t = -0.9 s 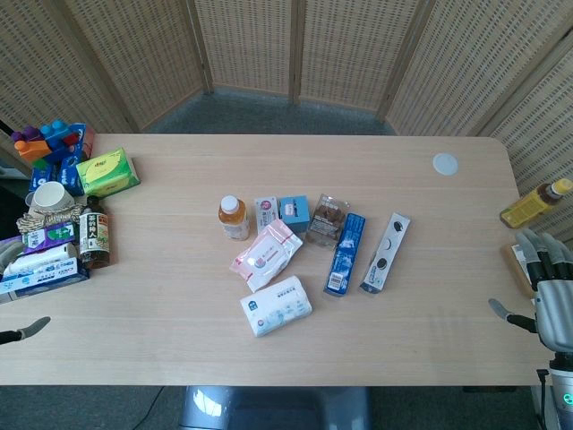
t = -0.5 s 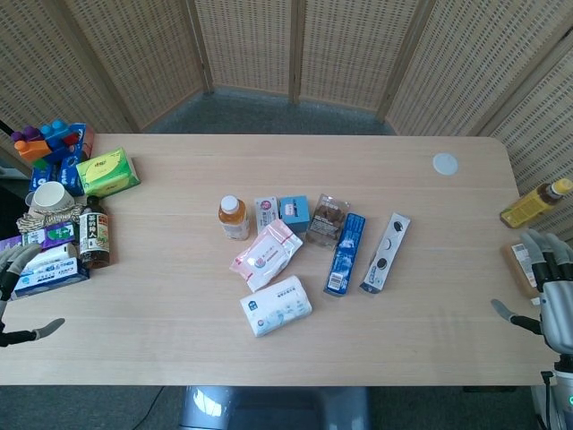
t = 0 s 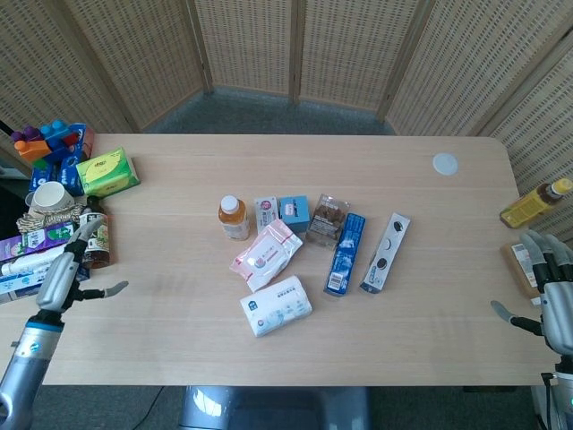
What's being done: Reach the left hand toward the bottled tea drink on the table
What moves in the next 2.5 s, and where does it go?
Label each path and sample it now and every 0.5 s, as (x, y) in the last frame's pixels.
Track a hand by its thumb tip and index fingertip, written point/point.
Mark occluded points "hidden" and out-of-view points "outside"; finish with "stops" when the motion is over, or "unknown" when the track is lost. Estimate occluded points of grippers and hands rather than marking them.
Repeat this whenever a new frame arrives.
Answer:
left robot hand: (127, 283)/(102, 219) (175, 247)/(149, 188) (218, 240)/(202, 183) (240, 236)/(223, 181) (248, 232)/(238, 192) (253, 229)/(244, 198)
right robot hand: (492, 302)/(521, 236) (489, 303)/(517, 235) (488, 303)/(517, 235) (493, 301)/(524, 233) (498, 299)/(531, 230) (500, 299)/(534, 230)

